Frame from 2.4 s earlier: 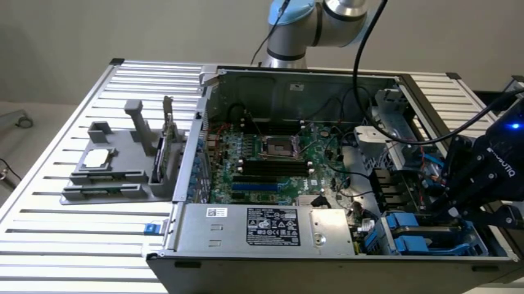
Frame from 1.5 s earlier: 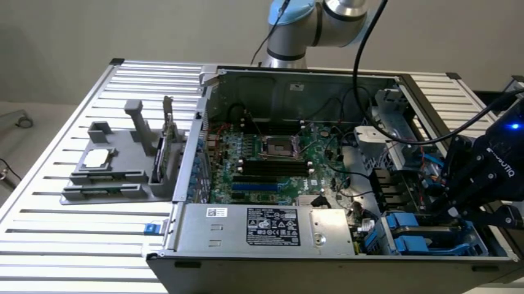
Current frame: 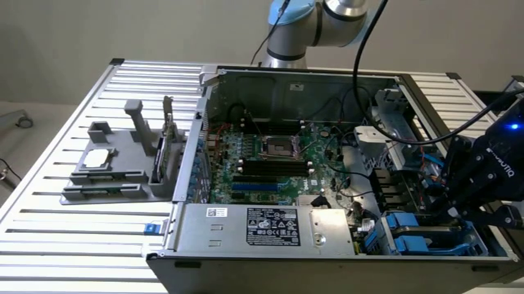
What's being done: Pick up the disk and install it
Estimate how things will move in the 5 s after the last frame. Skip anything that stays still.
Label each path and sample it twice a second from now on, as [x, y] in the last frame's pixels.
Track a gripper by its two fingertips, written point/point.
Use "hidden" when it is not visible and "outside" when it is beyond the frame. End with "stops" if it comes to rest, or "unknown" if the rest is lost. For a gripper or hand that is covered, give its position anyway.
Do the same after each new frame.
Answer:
gripper: [434, 219]/[433, 215] [434, 219]/[432, 215] [437, 224]/[431, 209] [441, 226]/[432, 204] [444, 223]/[434, 201] [447, 220]/[437, 198] [451, 217]/[440, 194] [456, 212]/[446, 189] [457, 210]/[446, 187] [447, 210]/[436, 187] [439, 209]/[429, 186]

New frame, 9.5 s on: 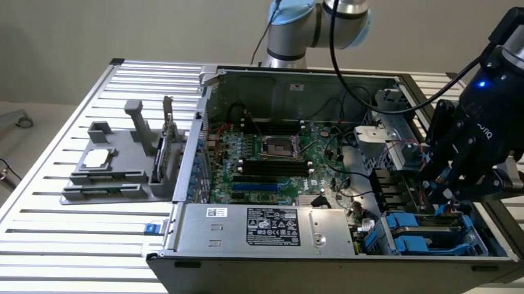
gripper: [432, 204]/[423, 183] [433, 202]/[423, 182] [431, 198]/[425, 184] [429, 193]/[427, 189] [429, 194]/[427, 190] [428, 195]/[426, 191] [428, 197]/[425, 193] [427, 199]/[425, 195] [427, 202]/[425, 198] [427, 206]/[425, 201] [427, 209]/[425, 205]

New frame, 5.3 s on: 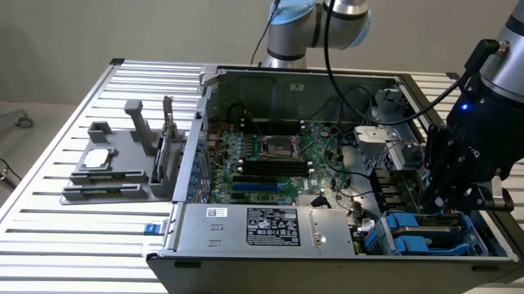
gripper: [427, 211]/[425, 207] [426, 213]/[424, 209] [426, 214]/[425, 209] [427, 214]/[425, 210] [427, 216]/[425, 211] [427, 217]/[425, 212] [428, 218]/[426, 213] [428, 220]/[426, 215] [428, 221]/[426, 217] [428, 221]/[426, 216] [434, 226]/[426, 208]

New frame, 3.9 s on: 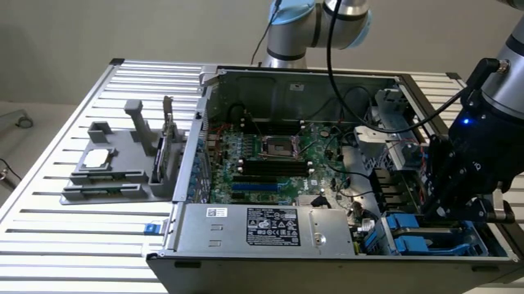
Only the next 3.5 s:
gripper: [428, 221]/[426, 217] [428, 221]/[426, 217] [433, 225]/[426, 210] [437, 227]/[427, 205] [428, 229]/[419, 207] [420, 229]/[411, 207] [421, 227]/[412, 205] [417, 220]/[414, 212]

